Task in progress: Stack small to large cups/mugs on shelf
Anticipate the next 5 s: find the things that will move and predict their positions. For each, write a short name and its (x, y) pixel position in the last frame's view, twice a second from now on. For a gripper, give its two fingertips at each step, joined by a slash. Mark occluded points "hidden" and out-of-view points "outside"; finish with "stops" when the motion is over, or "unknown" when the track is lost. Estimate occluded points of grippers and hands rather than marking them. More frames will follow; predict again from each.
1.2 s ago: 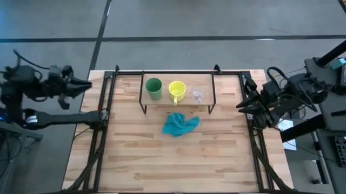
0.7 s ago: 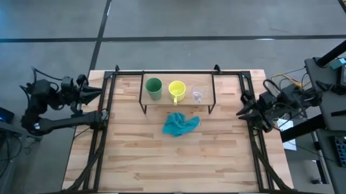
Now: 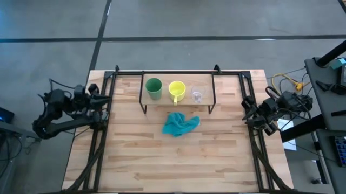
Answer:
robot's left gripper: (115, 99)/(115, 100) (121, 99)/(121, 100) (132, 103)/(132, 105) (135, 106)/(135, 107) stops
robot's right gripper: (244, 123)/(242, 120) (239, 126)/(237, 123) (233, 129)/(231, 126) (230, 130)/(228, 128) stops

